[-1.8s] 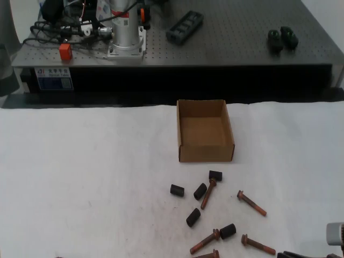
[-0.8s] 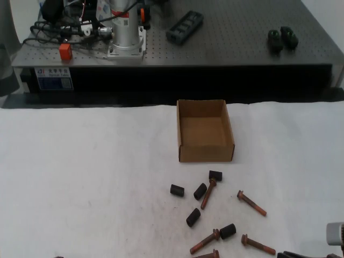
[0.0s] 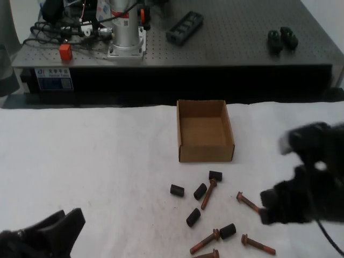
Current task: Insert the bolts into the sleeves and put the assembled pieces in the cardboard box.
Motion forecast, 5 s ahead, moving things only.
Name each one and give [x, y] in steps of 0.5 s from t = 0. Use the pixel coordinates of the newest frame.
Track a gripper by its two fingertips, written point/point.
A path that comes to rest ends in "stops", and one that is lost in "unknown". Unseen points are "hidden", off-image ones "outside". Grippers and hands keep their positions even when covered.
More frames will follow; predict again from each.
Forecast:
rusty bolt: [250, 204] [250, 207] [250, 210] [257, 202] [275, 177] [286, 162] [288, 162] [278, 144] [252, 101] [226, 57] [214, 54]
black sleeve: [193, 217] [193, 217] [193, 217] [193, 217] [193, 217] [193, 217] [193, 217] [194, 204] [198, 170] [202, 137] [204, 124]
left gripper: [61, 211]/[79, 210] [69, 204]/[87, 204] [77, 197]/[96, 199] [102, 193]/[120, 198] [152, 193]/[167, 202] [183, 198]/[196, 209] [187, 210]/[198, 219] [192, 203]/[201, 210] [198, 167]/[206, 175] [205, 130]/[212, 140] [207, 116]/[214, 126]
right gripper: [262, 217]/[263, 196] [255, 215]/[260, 199] [249, 212]/[256, 202] [252, 200]/[261, 193] [269, 172]/[276, 167] [280, 155]/[287, 151] [282, 155]/[289, 151] [273, 137]/[279, 132] [247, 91]/[254, 85] [221, 46]/[228, 39] [209, 44]/[214, 36]

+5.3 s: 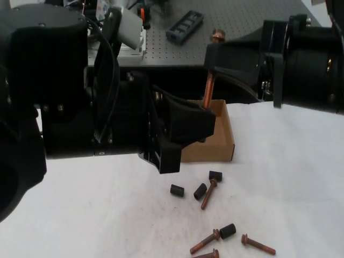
rusty bolt: [212, 69] [212, 77] [205, 95] [200, 111] [208, 112] [214, 120] [218, 131] [223, 142] stops
black sleeve: [204, 125] [204, 128] [202, 118] [200, 103] [209, 105] [214, 115] [218, 127] [223, 139] stops
rusty bolt: [257, 245] [257, 245] [257, 245] [257, 245] [257, 245] [257, 245] [257, 245] [257, 245] [257, 247] [275, 242] [303, 232]
left gripper: [207, 116]/[213, 126] [208, 118]/[214, 128] [206, 109]/[212, 118] [203, 97]/[209, 103] [206, 104]/[213, 107] [189, 102]/[197, 105] [167, 99]/[176, 101] [144, 95]/[155, 98] [126, 112]/[140, 110] [140, 133]/[153, 132] [175, 156]/[185, 160]
right gripper: [206, 60]/[211, 52] [206, 68]/[211, 59] [205, 82]/[206, 72] [204, 90]/[200, 78] outside outside outside [251, 238]/[268, 233] [251, 247]/[262, 241] [268, 243]/[276, 237] [296, 230]/[303, 224]

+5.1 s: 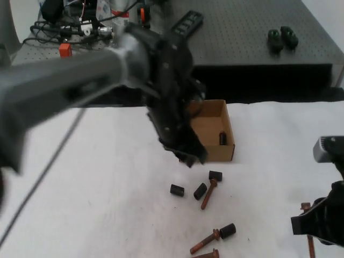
rusty bolt: [309, 230] [305, 220] [303, 218] [271, 141] [242, 87] [223, 123] [204, 158] [201, 159] [201, 151] [202, 143] [202, 142]
black sleeve: [200, 191] [200, 191] [199, 191] [202, 170] [205, 154] [204, 154] [204, 154] [204, 150] [203, 145] [203, 140] [203, 139]
left gripper: [182, 160]/[191, 166] [196, 187]/[206, 194] [194, 191]/[202, 197] [201, 169]/[208, 178] [207, 151]/[212, 163] [207, 151]/[213, 163] [207, 152]/[213, 162] [202, 143]/[211, 152] [195, 133]/[209, 140] [188, 122]/[206, 127] [158, 136]/[174, 139]
right gripper: [302, 228]/[309, 221] [299, 219]/[306, 213] [298, 218]/[305, 211] [267, 138]/[274, 129] [239, 80]/[245, 68] [225, 107]/[230, 95] [211, 134]/[214, 122] [238, 137]/[241, 125] [276, 135]/[279, 123] [313, 132]/[318, 120] [275, 152]/[285, 143]

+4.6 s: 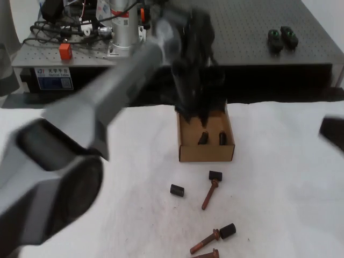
black sleeve: [216, 176] [216, 176] [216, 176] [216, 176] [218, 174] [236, 166] [287, 175] [291, 185] [258, 186] [225, 188] [197, 185]
rusty bolt: [205, 242] [205, 242] [205, 242] [205, 242] [205, 242] [205, 242] [205, 242] [205, 234] [202, 196] [200, 158] [198, 127]
left gripper: [187, 120]/[205, 125] [151, 140]/[166, 143] [122, 158]/[134, 160] [119, 170]/[133, 171] [122, 171]/[136, 173] [144, 183]/[161, 187] [192, 218]/[204, 229] [205, 229]/[214, 238] [203, 186]/[211, 194] [202, 144]/[207, 151] [201, 109]/[205, 115]
right gripper: [320, 131]/[325, 119] [263, 157]/[274, 149] [216, 179]/[231, 174] [210, 183]/[220, 177] [216, 178]/[222, 173] [233, 169]/[240, 165] [284, 178]/[290, 173] [287, 188]/[293, 182] [255, 190]/[260, 183] [222, 193]/[227, 184] [195, 190]/[199, 181]

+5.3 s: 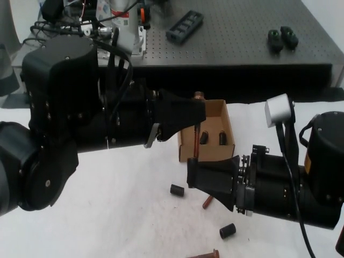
black sleeve: [192, 173] [193, 170] [196, 168] [200, 150] [210, 120] [226, 86] [212, 130] [210, 132] stops
rusty bolt: [197, 125] [197, 122] [197, 121] [200, 126] [210, 124] [227, 90] [214, 134] [211, 135] stops
left gripper: [201, 107]/[205, 113] [201, 104]/[204, 110] [200, 103]/[204, 109] [203, 103]/[208, 110] [205, 113]/[211, 120] [195, 134]/[200, 140] [191, 144]/[196, 150] stops
right gripper: [190, 178]/[194, 168] [190, 175]/[195, 165] [193, 172]/[197, 163] [197, 154]/[202, 146] [206, 123]/[212, 115] [222, 89]/[229, 84] [211, 123]/[220, 121] [210, 133]/[226, 132] [207, 187]/[223, 186] [206, 193]/[215, 191] [207, 188]/[215, 188]

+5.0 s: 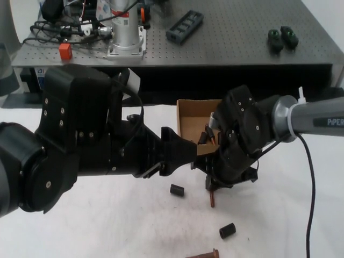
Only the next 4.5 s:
rusty bolt: [211, 192] [256, 173] [301, 154] [303, 140] [287, 114] [248, 98] [247, 99] [247, 98] [246, 101] [228, 99]
black sleeve: [227, 231] [227, 231] [227, 231] [226, 224] [232, 195] [234, 146] [233, 144] [234, 142] [236, 140] [225, 111]
left gripper: [191, 146]/[196, 153] [205, 190]/[213, 198] [220, 233]/[230, 243] [220, 224]/[228, 231] [228, 196]/[236, 203] [234, 150]/[240, 159] [233, 148]/[239, 157] [234, 145]/[240, 154] [236, 143]/[242, 152] [225, 113]/[231, 121]
right gripper: [207, 188]/[215, 188] [252, 169]/[258, 166] [296, 149]/[302, 144] [297, 134]/[303, 128] [282, 108]/[288, 102] [245, 94]/[250, 84] [243, 94]/[249, 84] [245, 92]/[250, 83] [243, 96]/[248, 86] [253, 93]/[259, 82]

